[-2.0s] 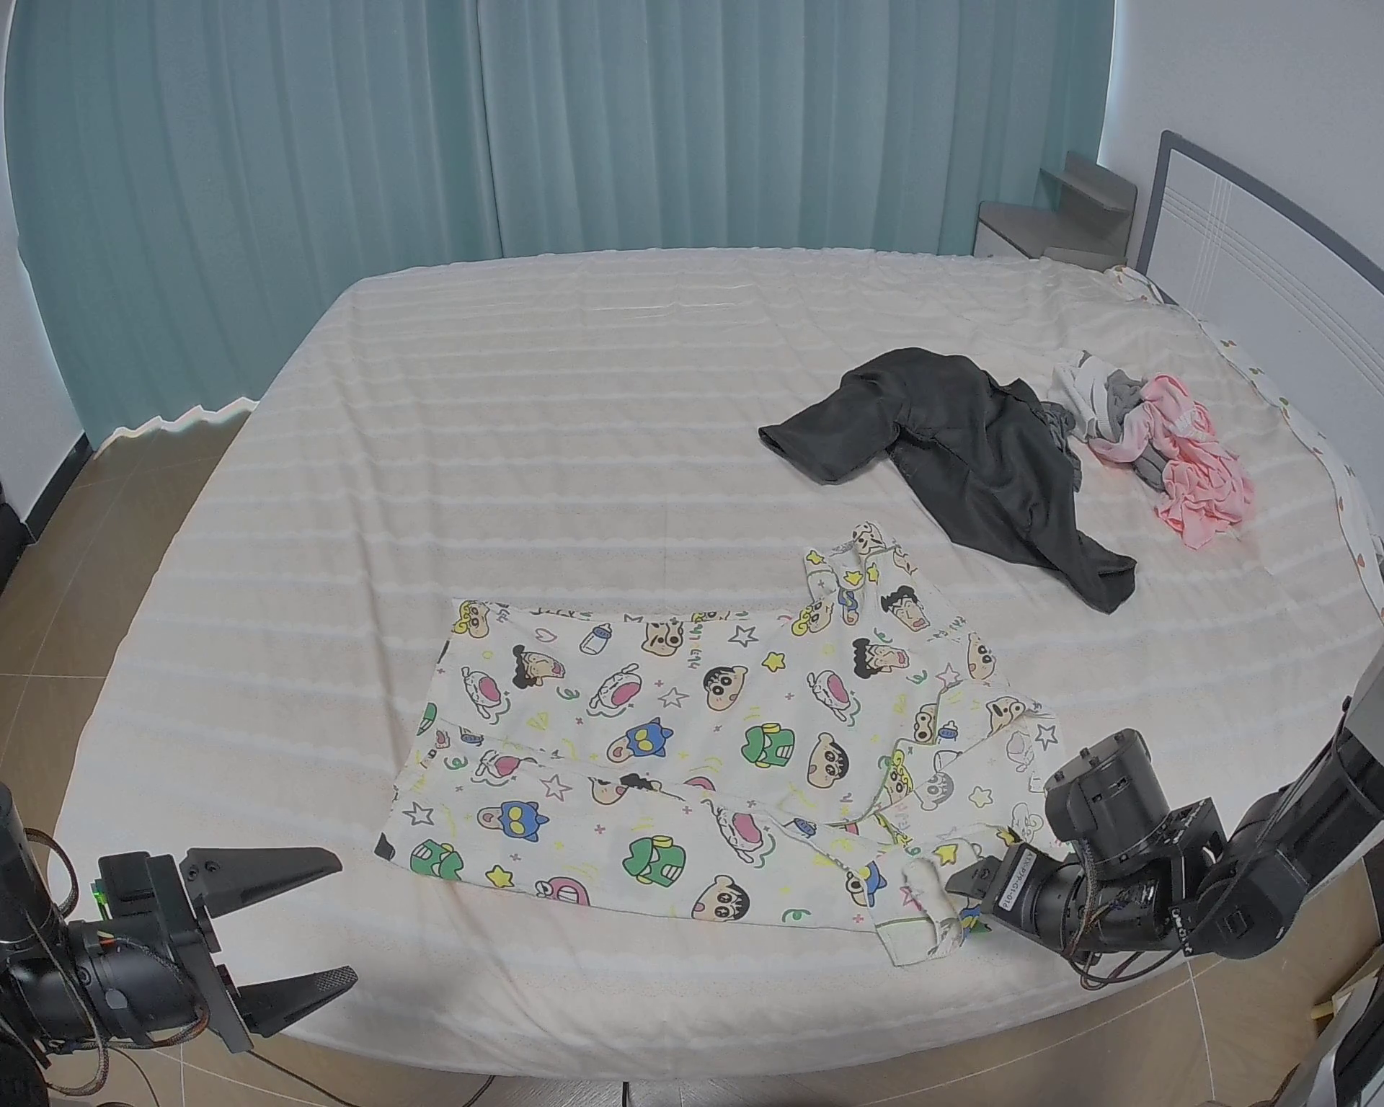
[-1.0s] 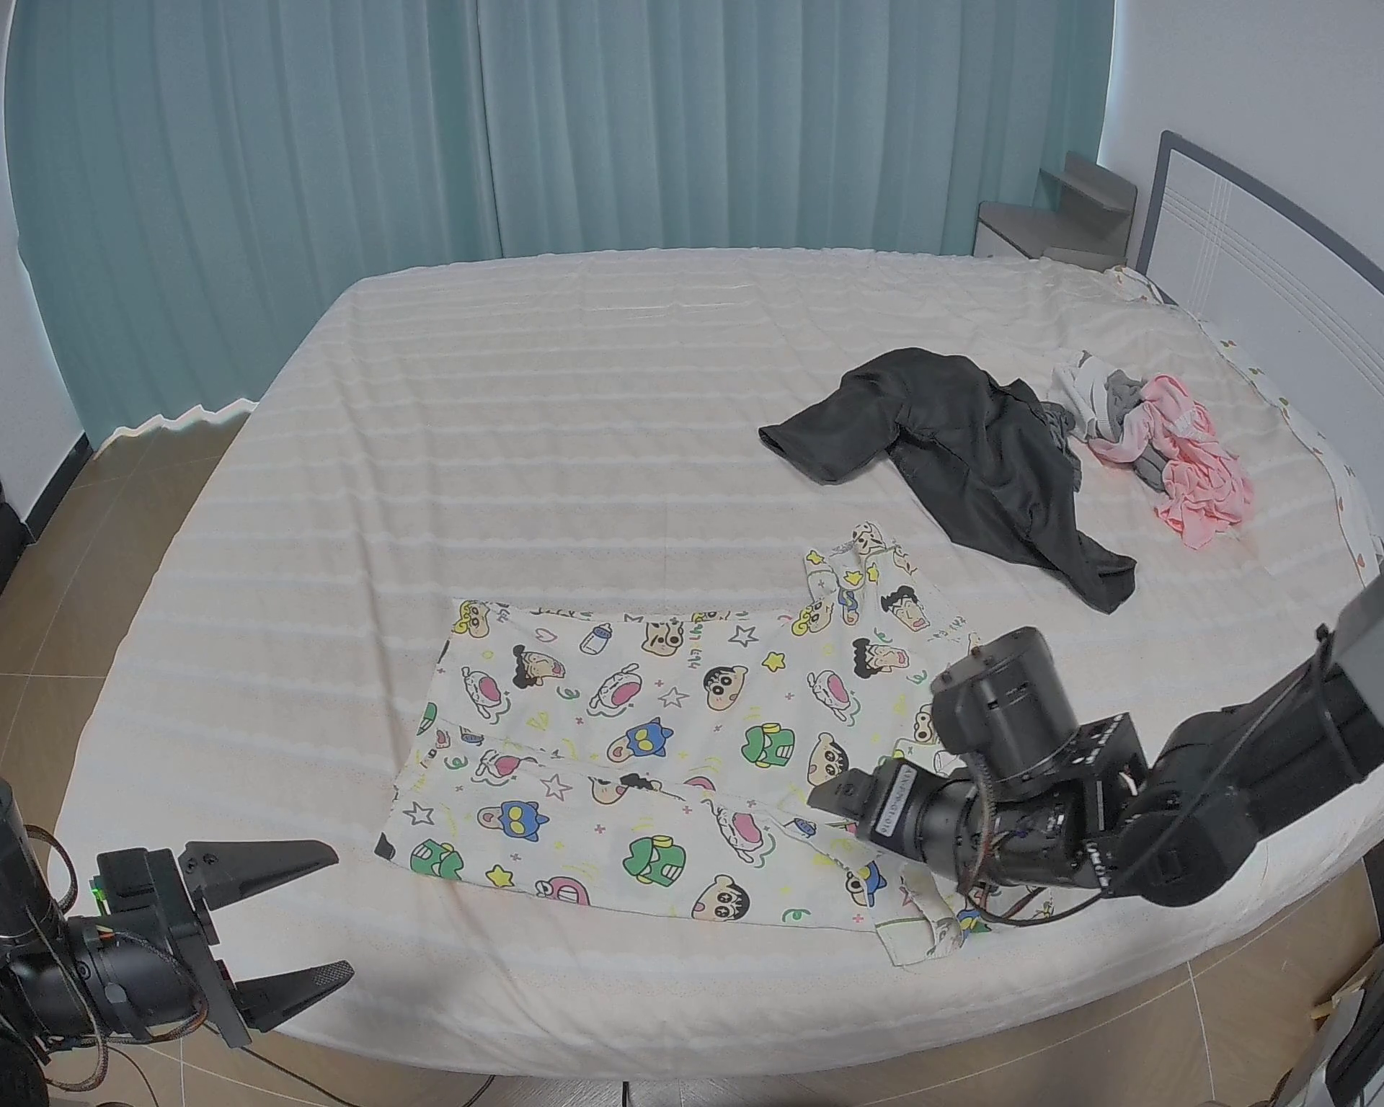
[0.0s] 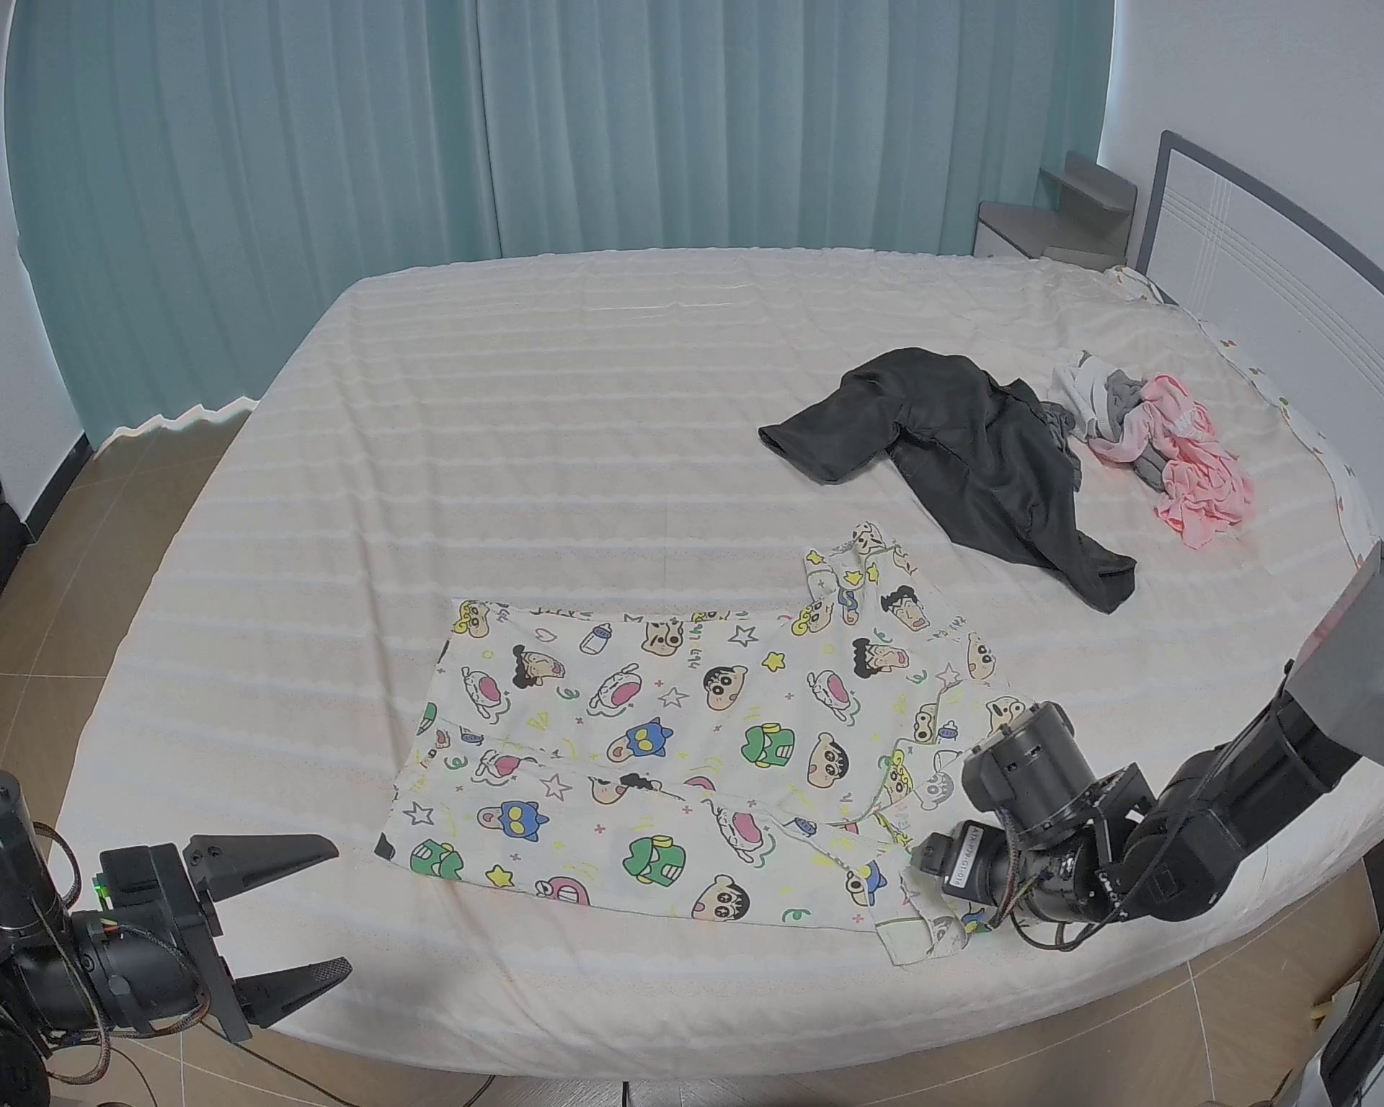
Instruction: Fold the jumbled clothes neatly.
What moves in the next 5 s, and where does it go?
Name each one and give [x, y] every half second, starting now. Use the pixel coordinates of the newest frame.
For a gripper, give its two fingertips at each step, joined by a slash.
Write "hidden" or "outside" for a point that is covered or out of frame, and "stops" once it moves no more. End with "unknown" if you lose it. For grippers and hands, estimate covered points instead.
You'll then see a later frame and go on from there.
robot's right gripper: [916, 846]/[1018, 877] [953, 831]/[1060, 845] [913, 844]/[1029, 822] [905, 853]/[1017, 820] [942, 867]/[1051, 830] [1032, 874]/[1137, 842] [1070, 879]/[1175, 851] [982, 822]/[1099, 796] [875, 819]/[986, 767] [848, 860]/[949, 800] [853, 861]/[949, 798]

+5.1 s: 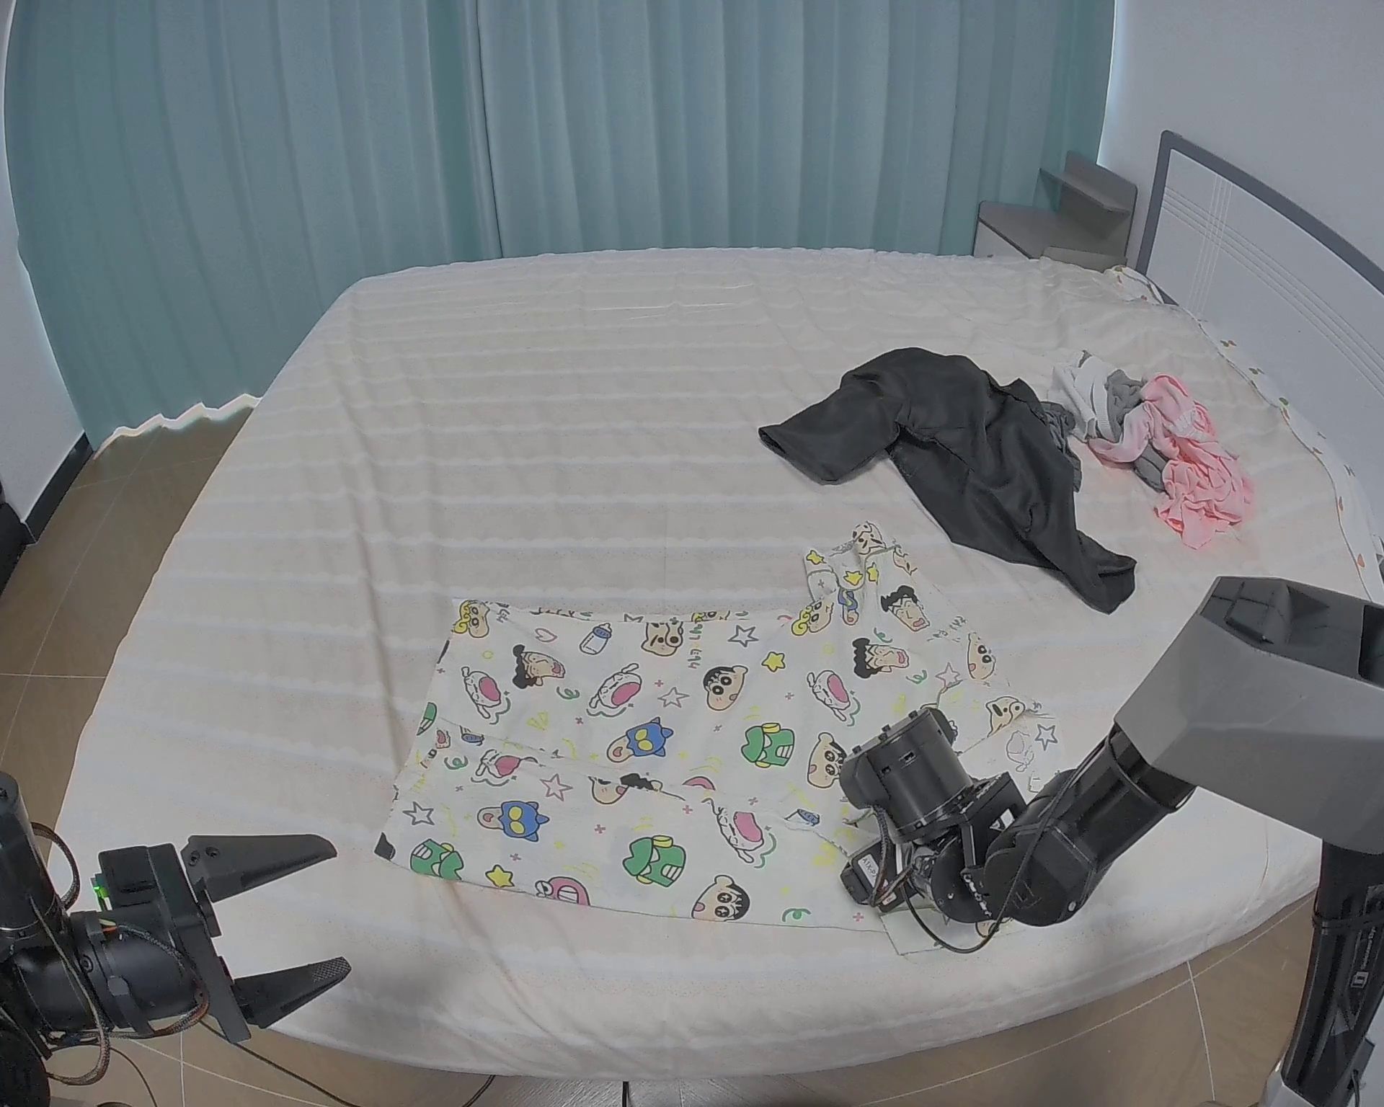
robot's left gripper: [340, 964]/[319, 852] [340, 964]/[319, 852] [340, 964]/[319, 852] [325, 936]/[314, 838] [306, 755]/[363, 725] [371, 747]/[442, 766] [398, 754]/[465, 773] [409, 759]/[475, 778] [413, 778]/[479, 796] [436, 800]/[439, 800] [404, 812]/[406, 812]
robot's right gripper: [854, 851]/[951, 790] [858, 811]/[956, 757] [860, 798]/[960, 749] [849, 786]/[956, 747] [968, 754]/[1073, 747] [1115, 746]/[1189, 756] [1144, 776]/[1204, 772] stops

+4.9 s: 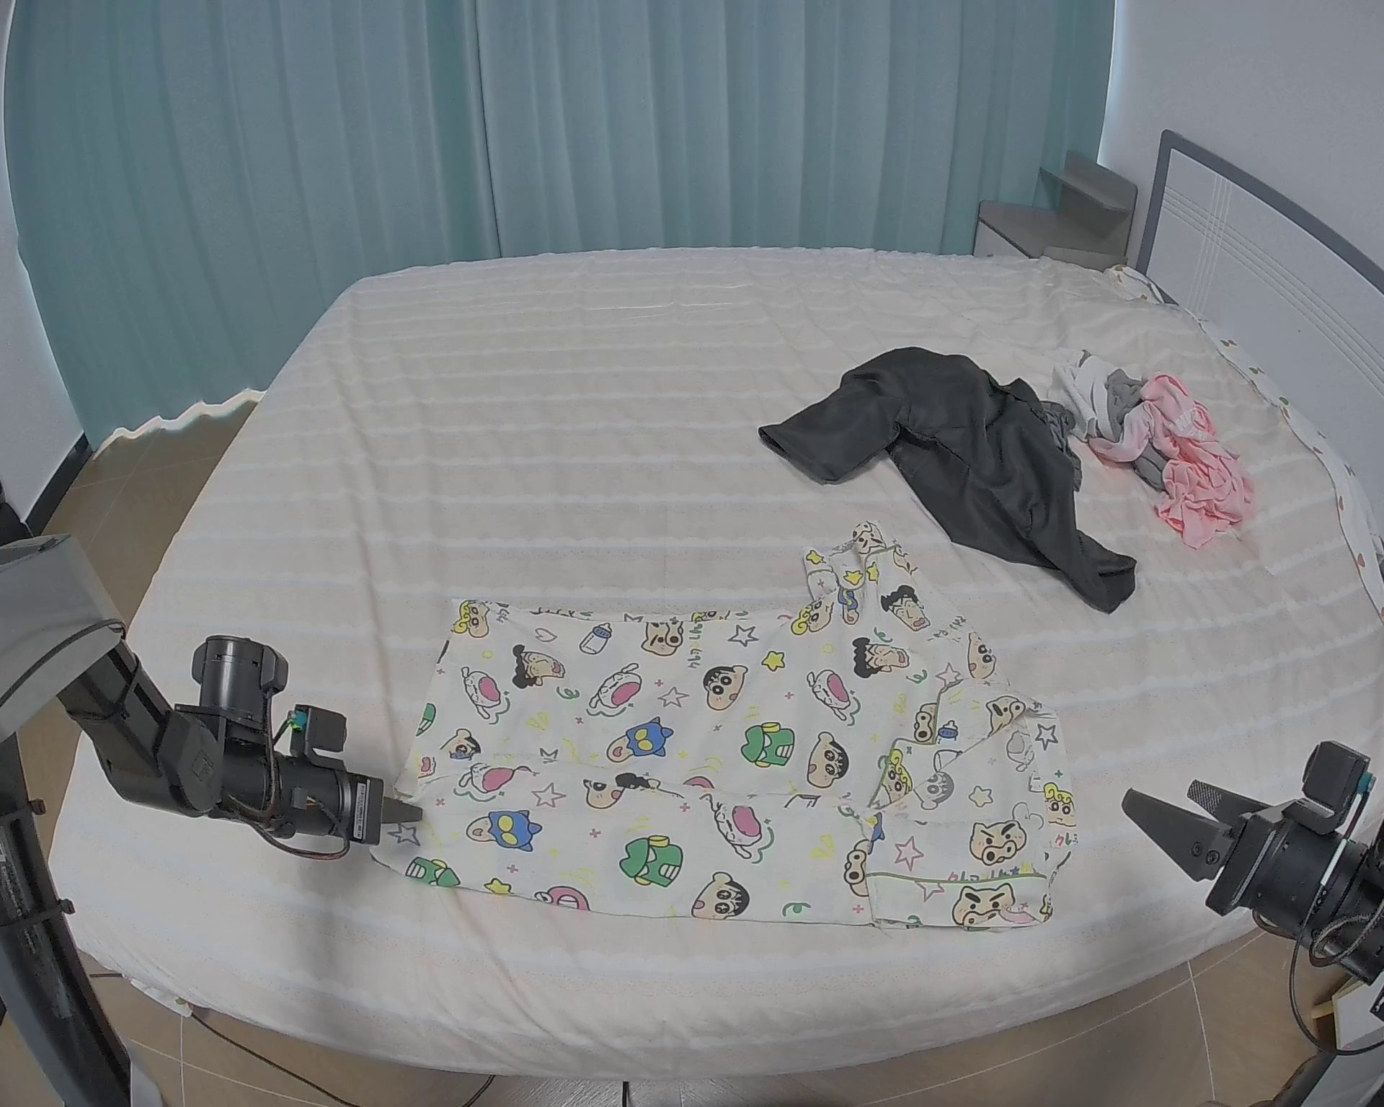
white cartoon-print pajama shirt: [731, 759] [729, 759] [729, 761] [729, 763] [729, 763] [729, 782] [731, 836] [735, 893] stops
robot's left gripper: [411, 807]/[413, 807] [388, 817]/[391, 818] [381, 835]/[383, 835] [346, 821]/[411, 831] [321, 767]/[388, 744] [326, 756]/[392, 722] [329, 752]/[396, 719] [343, 726]/[414, 706] [412, 712]/[486, 697] [406, 732]/[476, 723] [417, 747]/[485, 739]
robot's right gripper: [1136, 783]/[1196, 778] [1136, 784]/[1196, 778] [1135, 785]/[1195, 779] [1135, 785]/[1195, 779] [1134, 786]/[1195, 779] [1134, 787]/[1195, 780] [1134, 787]/[1195, 780] [1134, 787]/[1195, 780] [1127, 801]/[1190, 792] [1119, 809]/[1183, 798] [1117, 811]/[1181, 800]

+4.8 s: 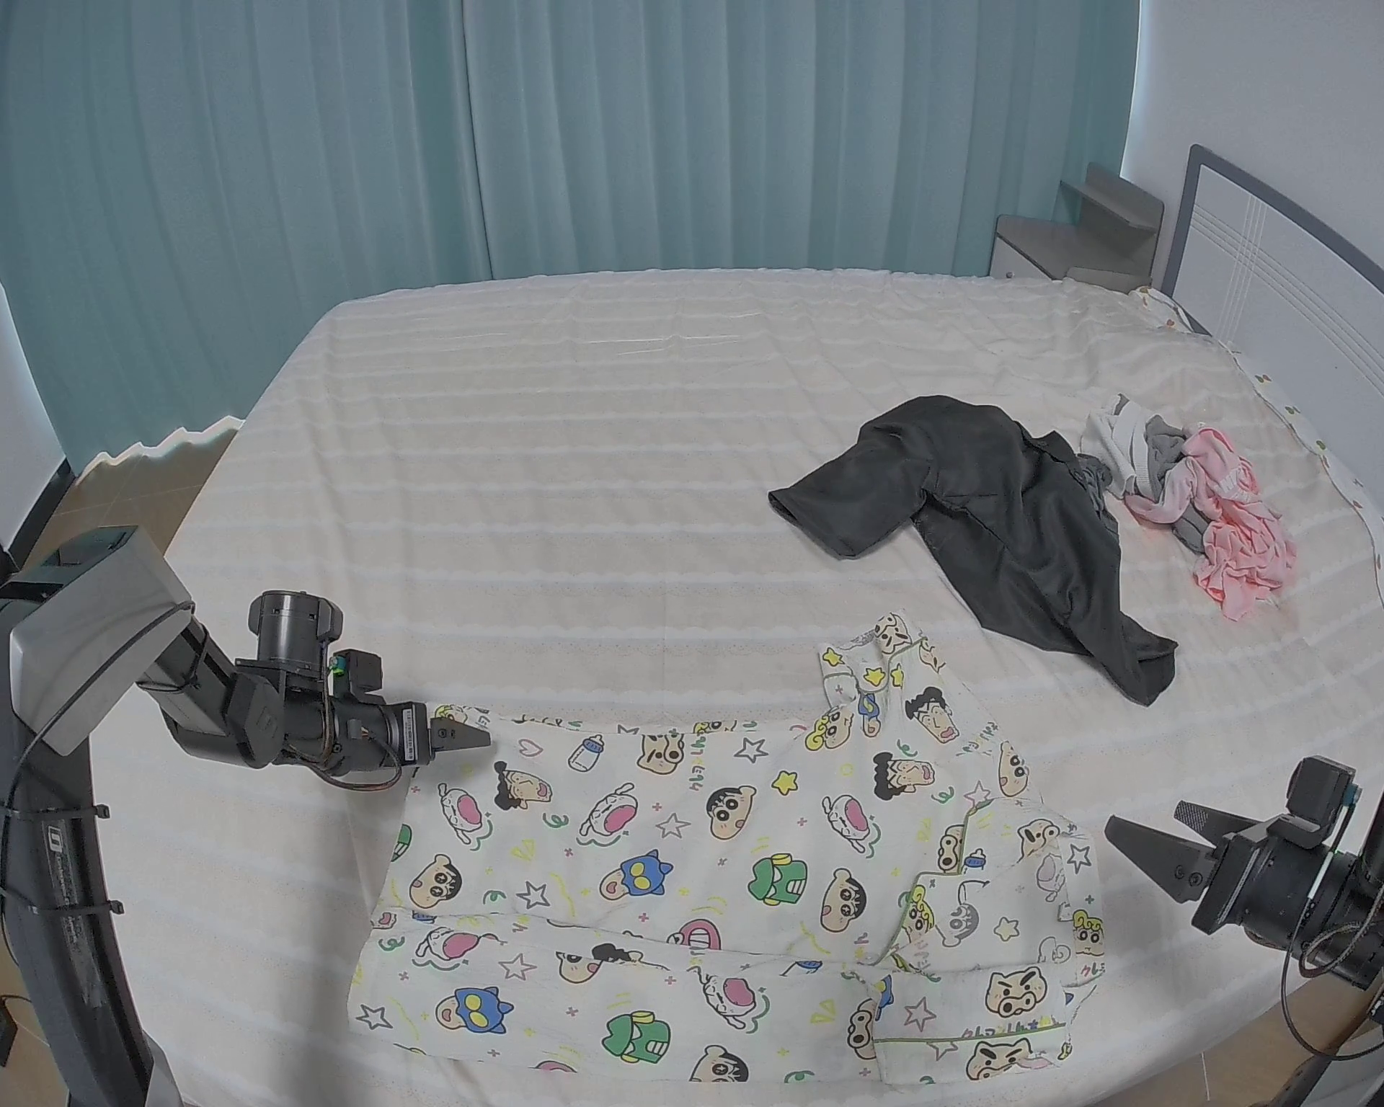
white cartoon-print pajama shirt: [735, 893] [735, 893] [731, 891] [724, 889] [724, 889] [724, 889] [724, 890] [724, 891] [726, 896] [725, 913] [724, 941]
robot's left gripper: [412, 742]/[481, 734] [440, 754]/[480, 749] [434, 749]/[438, 748] [410, 732]/[413, 731] [409, 730]/[413, 729] [410, 729]/[413, 728] [404, 730]/[407, 729] [398, 727]/[402, 726] [393, 730]/[397, 730] [387, 745]/[391, 745] [382, 798]/[386, 799]
robot's right gripper: [1118, 810]/[1182, 799] [1100, 816]/[1166, 805] [1033, 711]/[1105, 726] [953, 692]/[1020, 711] [936, 697]/[997, 715] [907, 708]/[962, 724] [953, 715]/[955, 716] [965, 704]/[968, 705] [989, 712]/[991, 713] [1010, 748]/[1012, 748] [1024, 813]/[1025, 813]

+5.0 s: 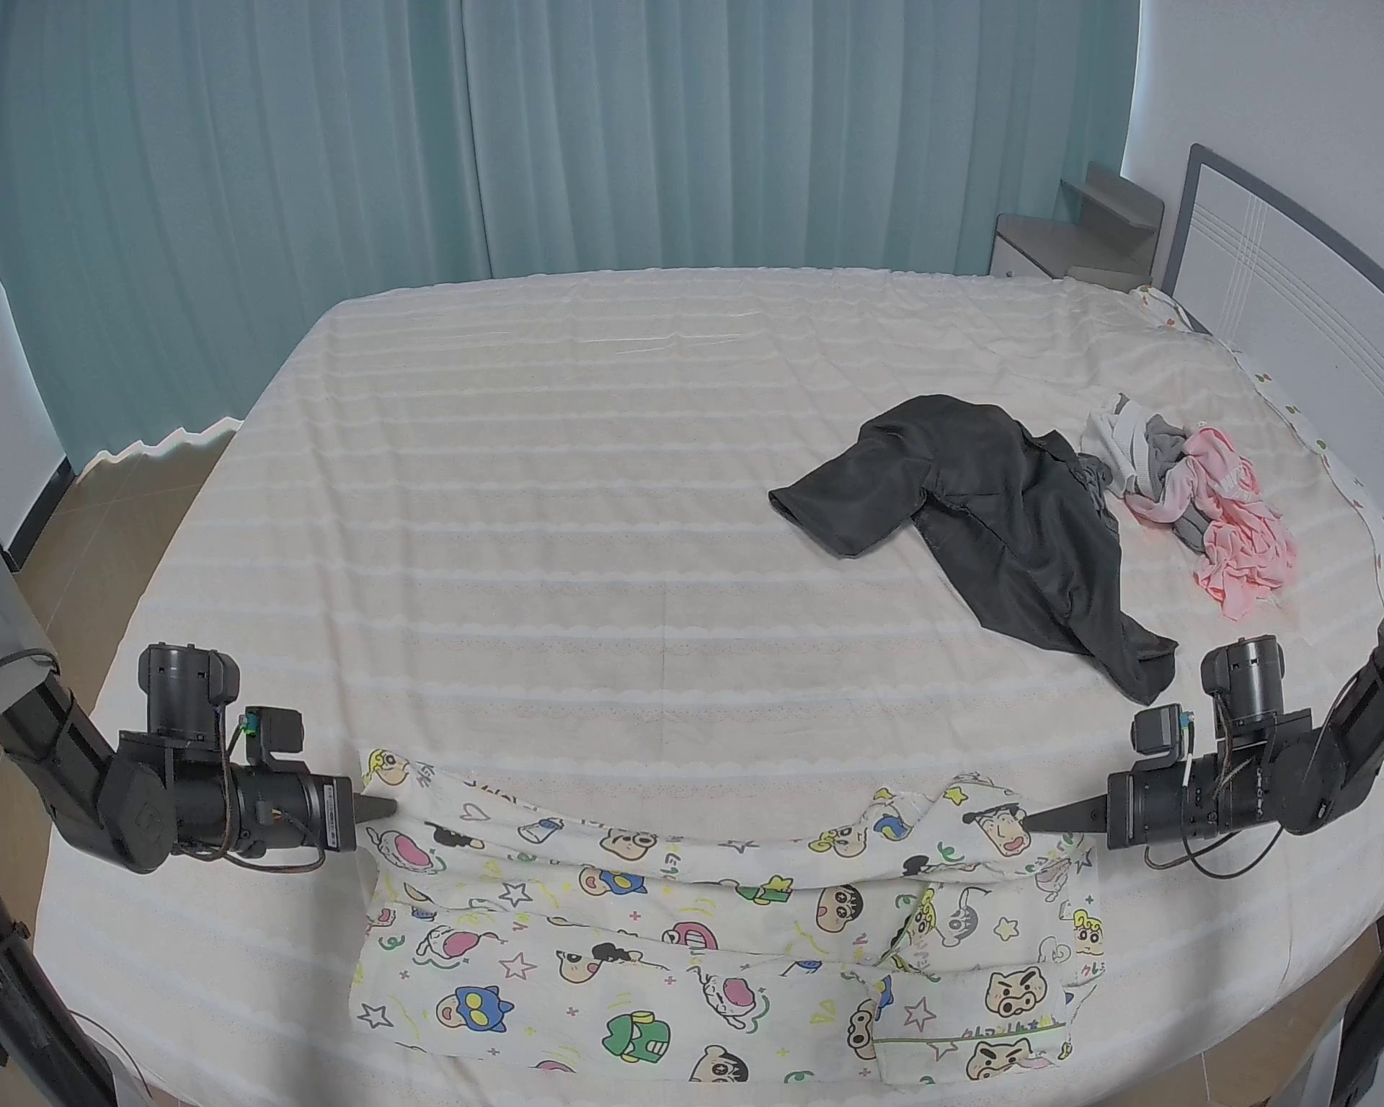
white cartoon-print pajama shirt: [724, 941] [731, 964] stops
robot's left gripper: [382, 798]/[386, 799] [382, 867]/[386, 867] [386, 913]/[395, 915] [344, 913]/[419, 927] [327, 879]/[370, 833] [297, 946]/[285, 886] [297, 974]/[275, 928] stops
robot's right gripper: [1024, 813]/[1025, 813] [1029, 891]/[1032, 890] [1037, 926]/[1039, 925] [1028, 936]/[1076, 919] [1055, 848]/[1102, 847] [982, 824]/[1048, 833] [955, 840]/[1023, 854] [985, 847]/[1002, 852] [1004, 843]/[1007, 844] [1009, 874]/[1023, 874] [985, 804]/[1063, 803]

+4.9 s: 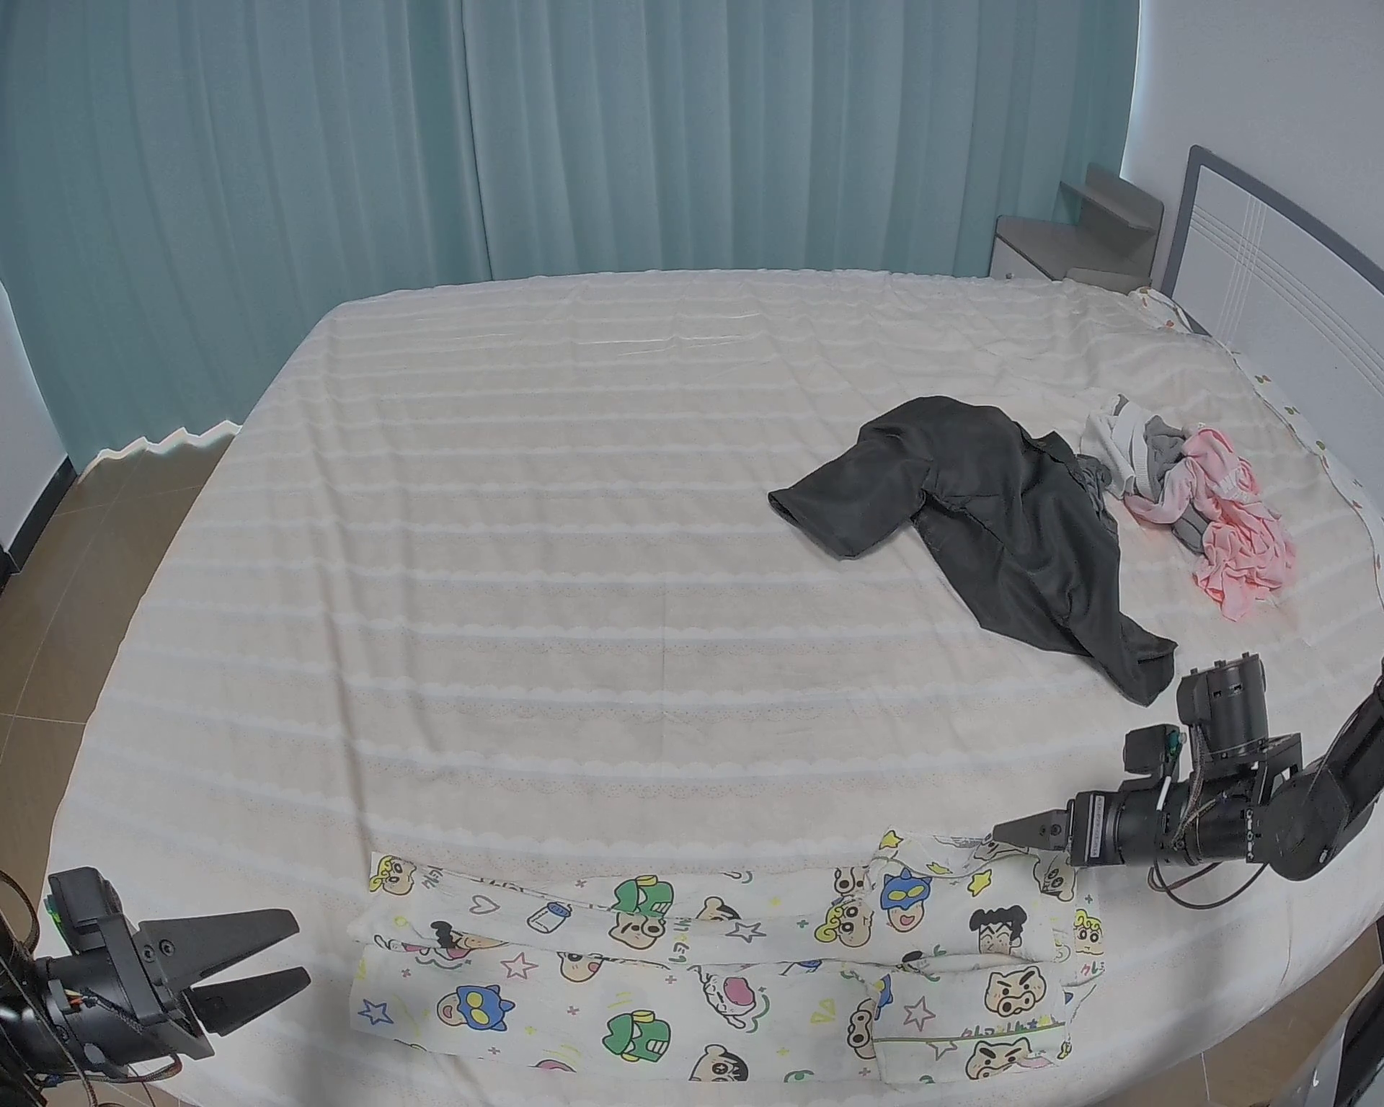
robot's left gripper: [299, 976]/[280, 927] [302, 979]/[284, 929] [309, 988]/[292, 939] [309, 989]/[292, 940] [309, 988]/[292, 939] [287, 835]/[292, 746] [293, 833]/[359, 792] [349, 858]/[425, 826] [369, 860]/[445, 829] [392, 864]/[441, 844] [399, 849]/[402, 847]
robot's right gripper: [994, 822]/[1069, 823] [886, 810]/[981, 794] [866, 873]/[913, 859] [885, 865]/[890, 864] [861, 869]/[914, 854] [913, 832]/[1017, 831] [1023, 813]/[1100, 833] [1023, 834]/[1096, 849] [1019, 845]/[1092, 857] stops

